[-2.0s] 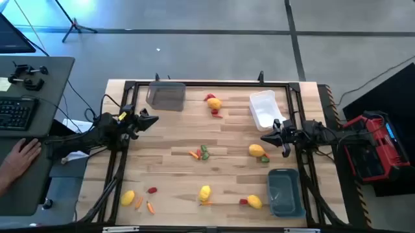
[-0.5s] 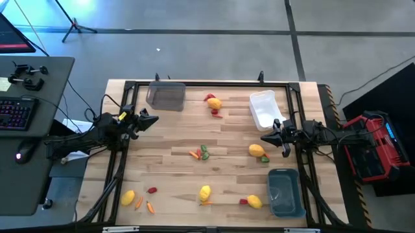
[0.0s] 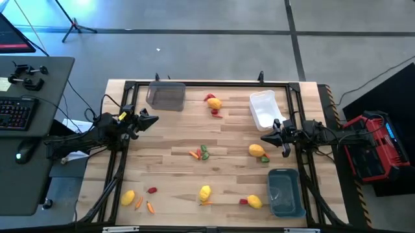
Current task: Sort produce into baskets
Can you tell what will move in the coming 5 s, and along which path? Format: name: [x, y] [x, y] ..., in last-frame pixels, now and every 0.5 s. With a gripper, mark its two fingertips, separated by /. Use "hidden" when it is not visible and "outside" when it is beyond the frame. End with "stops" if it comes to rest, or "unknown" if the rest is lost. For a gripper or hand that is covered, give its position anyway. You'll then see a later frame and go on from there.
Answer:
orange mango: [257, 151] [257, 151] [257, 151] [257, 151] [257, 151] [257, 151] [256, 149] [254, 144] [266, 103] [268, 99] [259, 103]
robot's right gripper: [261, 138]/[261, 138] [261, 138]/[261, 138] [261, 138]/[261, 138] [279, 115]/[278, 115] [259, 153]/[259, 145] [257, 152]/[263, 139] [254, 161]/[258, 148] [252, 148]/[254, 142] [263, 107]/[271, 103] [262, 105]/[270, 101] [258, 105]/[271, 100]

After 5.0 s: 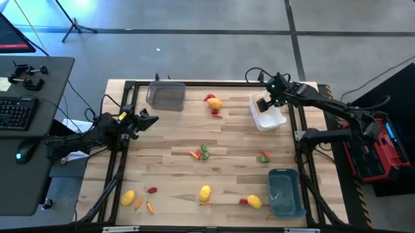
robot's right gripper: [258, 105]/[271, 100] [236, 115]/[241, 112] [229, 154]/[233, 152] [254, 202]/[260, 188] [255, 204]/[260, 188] [256, 203]/[260, 187] [253, 196]/[257, 182] [254, 193]/[257, 181] [251, 168]/[253, 162] [269, 117]/[277, 114] [266, 110]/[274, 109]

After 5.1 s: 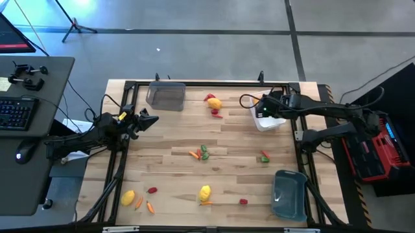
orange mango: [215, 104] [215, 104] [215, 104] [215, 104] [215, 104] [222, 104] [244, 101] [268, 110] [273, 113] [274, 115] hidden
robot's right gripper: [265, 110]/[273, 110] [262, 105]/[277, 107] [226, 102]/[238, 106] [209, 103]/[222, 98] [207, 104]/[219, 98] [216, 105]/[223, 102] [234, 95]/[241, 90] [270, 106]/[279, 105] [270, 110]/[279, 109] [265, 106]/[280, 105] [242, 123]/[254, 122]

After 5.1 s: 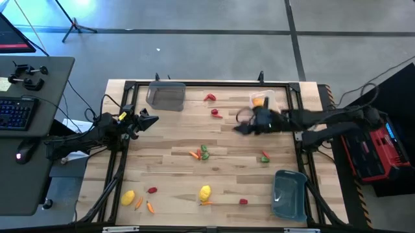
yellow lemon: [205, 193] [205, 193] hidden hidden hidden hidden hidden [267, 103] [267, 102] hidden [267, 102]
robot's right gripper: [233, 130]/[242, 129] [215, 180]/[229, 179] [199, 192]/[215, 194] [202, 191]/[218, 193] [207, 187]/[213, 188] [235, 143]/[240, 143] [265, 106]/[270, 108] [270, 97]/[278, 99] [265, 97]/[278, 99] [234, 119]/[245, 120] [220, 147]/[224, 149]

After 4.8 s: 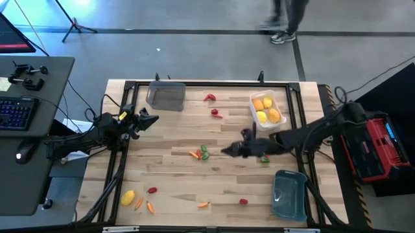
yellow lemon: [128, 198] [128, 198] [128, 198] [128, 198] [128, 198] [128, 199] [128, 201] [127, 202] hidden [220, 114] [255, 111]
robot's left gripper: [159, 118]/[159, 118] [153, 107]/[153, 107] [179, 144]/[179, 144] [165, 193]/[165, 194] [139, 192]/[141, 204] [128, 191]/[134, 202] [124, 193]/[132, 203] [125, 198]/[130, 205] [160, 160]/[164, 164] [224, 113]/[227, 117] [260, 110]/[262, 114]
robot's right gripper: [221, 150]/[228, 151] [219, 145]/[224, 145] [233, 135]/[239, 130] [244, 137]/[252, 130] [244, 139]/[252, 130] [241, 141]/[250, 132] [240, 144]/[248, 134] [240, 143]/[249, 134] [245, 132]/[254, 123] [250, 96]/[254, 90] [255, 86]/[261, 82]

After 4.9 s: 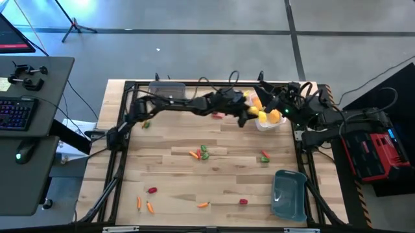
yellow lemon: [254, 111] [259, 110] [264, 114] [266, 123] stops
robot's left gripper: [256, 111]/[258, 115] [265, 107]/[268, 112] [265, 105]/[269, 113] [252, 105]/[255, 116] [219, 106]/[222, 117] [208, 104]/[212, 113] [211, 107]/[212, 111] [211, 104]/[211, 107] [209, 96]/[210, 99] stops
robot's right gripper: [255, 86]/[261, 82] [254, 87]/[260, 83] [254, 87]/[259, 84] [256, 87]/[262, 83] [257, 98]/[262, 93] [256, 158]/[265, 150] [263, 163]/[268, 155] [262, 164]/[267, 157] [263, 156]/[264, 154] [284, 169]/[285, 168] [290, 184]/[291, 183]

